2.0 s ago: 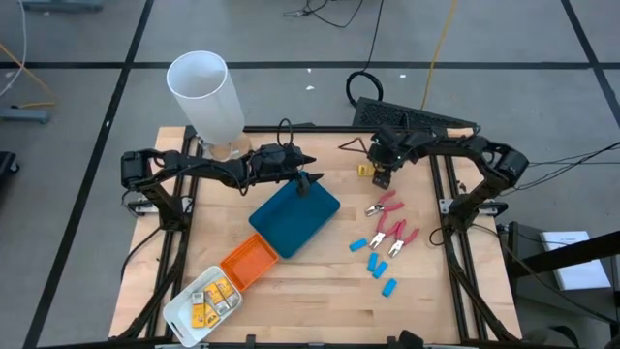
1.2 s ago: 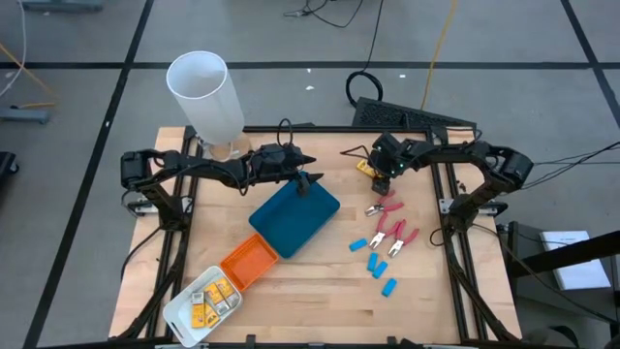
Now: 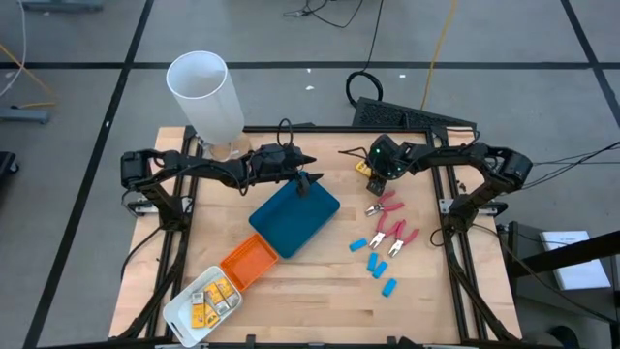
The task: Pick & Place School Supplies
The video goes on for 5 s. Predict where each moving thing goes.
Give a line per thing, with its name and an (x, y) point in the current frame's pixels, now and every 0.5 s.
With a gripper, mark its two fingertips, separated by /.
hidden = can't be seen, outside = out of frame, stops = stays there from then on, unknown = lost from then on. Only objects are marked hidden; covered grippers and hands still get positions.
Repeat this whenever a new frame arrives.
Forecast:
yellow staple box: (365, 170) (363, 166) (351, 168) (342, 176) (340, 176) (341, 176) (341, 176) (342, 176) (343, 176) (330, 190) (284, 228)
robot's left gripper: (316, 159)/(323, 174) (316, 159)/(324, 173) (317, 163)/(325, 171) (320, 167)/(328, 173) (332, 173)/(340, 180) (336, 174)/(343, 180) (337, 175)/(341, 178) (337, 174)/(339, 176) (338, 172)/(339, 173) (334, 177)/(335, 178) (274, 224)/(274, 226)
robot's right gripper: (371, 178)/(375, 170) (368, 171)/(372, 164) (354, 177)/(357, 168) (344, 184)/(347, 174) (343, 184)/(345, 174) (344, 185)/(347, 175) (345, 186)/(347, 176) (345, 186)/(347, 176) (345, 189)/(349, 174) (365, 180)/(373, 164) (368, 182)/(376, 167)

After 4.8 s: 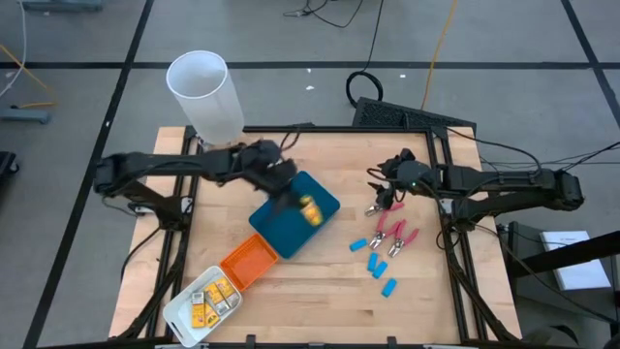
yellow staple box: (310, 209) (245, 256) (200, 308) stops
robot's left gripper: (306, 204)/(306, 205) (244, 251)/(244, 253) (209, 288)/(210, 291) (191, 308)/(194, 312) (194, 308)/(196, 311) (192, 295)/(198, 303) (180, 293)/(189, 306) (190, 298)/(201, 310) (235, 298)/(242, 310) (288, 236)/(291, 252) (314, 194)/(318, 208)
robot's right gripper: (369, 182)/(377, 166) (366, 184)/(375, 169) (358, 187)/(365, 171) (356, 188)/(363, 171) (356, 188)/(363, 172) (356, 188)/(363, 172) (356, 188)/(363, 172) (355, 188)/(362, 172) (355, 188)/(361, 172) (356, 189)/(362, 172) (369, 200)/(377, 185)

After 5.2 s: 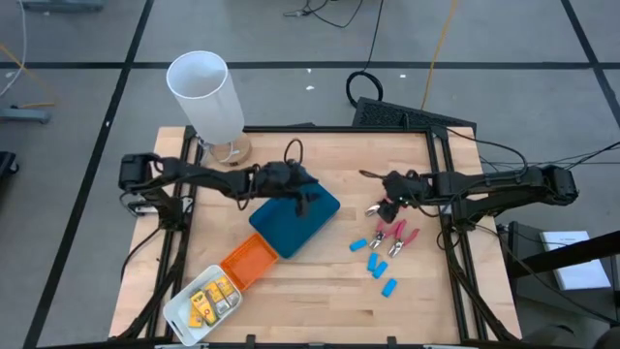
blue eraser: (389, 287) (389, 287) (389, 287) (389, 287) (389, 287) (389, 287) (383, 284) (374, 267) (358, 212) (350, 192) (346, 194)
robot's left gripper: (318, 181)/(323, 194) (322, 176)/(326, 189) (322, 179)/(326, 193) (321, 181)/(325, 195) (321, 182)/(325, 195) (321, 183)/(326, 196) (321, 184)/(326, 196) (321, 184)/(326, 196) (323, 188)/(329, 194) (327, 185)/(333, 194) (330, 188)/(335, 197)
robot's right gripper: (378, 202)/(388, 190) (380, 229)/(388, 217) (375, 268)/(372, 251) (391, 297)/(384, 278) (397, 292)/(389, 274) (394, 289)/(389, 278) (390, 286)/(387, 281) (379, 271)/(377, 266) (364, 207)/(365, 202) (352, 195)/(353, 190) (351, 195)/(352, 190)

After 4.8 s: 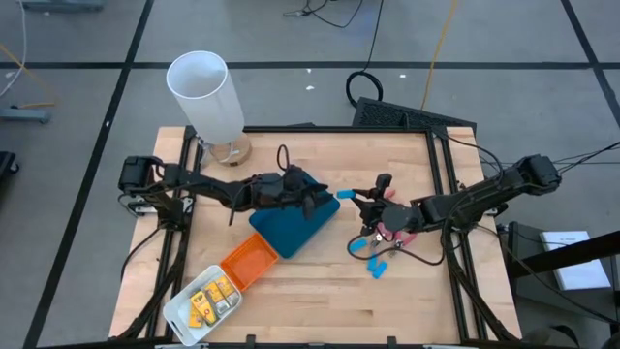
blue eraser: (346, 194) (346, 194) (346, 194) (346, 194) (346, 193) (345, 196) (345, 195) (346, 195) (334, 198) (276, 246) (247, 259)
robot's left gripper: (328, 186)/(334, 195) (341, 194)/(346, 203) (343, 192)/(347, 202) (343, 195)/(346, 199) (343, 192)/(345, 195) (342, 190)/(346, 196) (343, 191)/(345, 195) (343, 192)/(344, 194) (332, 195)/(333, 197) (270, 246)/(270, 248) (249, 256)/(250, 259)
robot's right gripper: (351, 195)/(353, 190) (350, 195)/(352, 190) (350, 195)/(352, 190) (350, 195)/(352, 190) (350, 195)/(352, 190) (350, 197)/(351, 192) (350, 196)/(351, 192) (349, 197)/(352, 191) (355, 207)/(361, 191) stops

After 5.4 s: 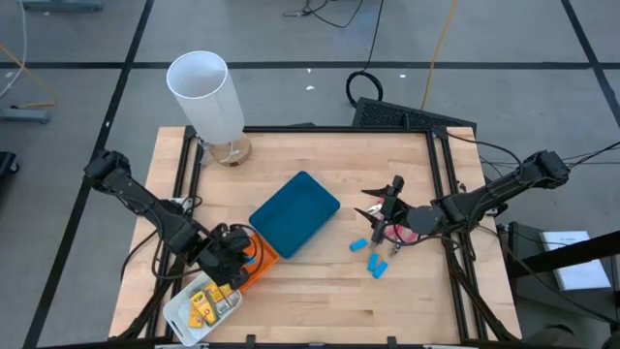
blue eraser: (380, 269) (380, 269) (380, 269) (380, 269) (380, 269) (378, 269) (375, 265) (360, 244) (344, 219) (340, 205) (339, 204)
robot's left gripper: (248, 256)/(250, 260) (247, 251)/(252, 262) (263, 244)/(267, 258) (278, 234)/(280, 249) (281, 226)/(285, 240) (281, 226)/(285, 240) (281, 226)/(285, 240) (294, 220)/(298, 234) (307, 197)/(314, 208) (326, 196)/(333, 206) (335, 199)/(342, 208)
robot's right gripper: (356, 207)/(362, 191) (356, 207)/(362, 191) (357, 239)/(357, 223) (380, 263)/(378, 248) (385, 274)/(381, 260) (384, 273)/(381, 263) (382, 271)/(381, 266) (365, 247)/(364, 242) (346, 216)/(346, 211) (344, 205)/(345, 200) (343, 205)/(344, 200)

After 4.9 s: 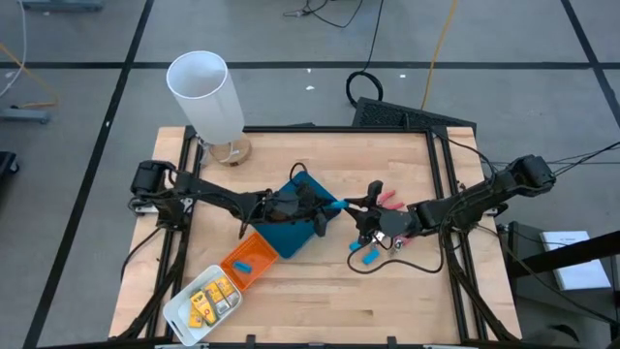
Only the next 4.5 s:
blue eraser: (339, 205) (339, 204) (339, 204) (339, 203) (340, 203) (333, 205) (311, 223) (279, 244) (258, 252) (245, 254)
robot's left gripper: (336, 200)/(342, 209) (336, 198)/(342, 207) (337, 200)/(341, 206) (339, 201)/(340, 203) (339, 201)/(340, 202) (338, 203)/(339, 205) (309, 219)/(310, 221) (281, 245)/(282, 247) (254, 256)/(255, 258) (245, 253)/(246, 256)
robot's right gripper: (343, 205)/(344, 200) (343, 205)/(344, 200) (343, 205)/(344, 200) (343, 205)/(344, 200) (343, 206)/(345, 199) (348, 213)/(354, 194) (360, 210)/(367, 193) (362, 209)/(368, 192) (370, 208)/(375, 191) (373, 207)/(378, 190)

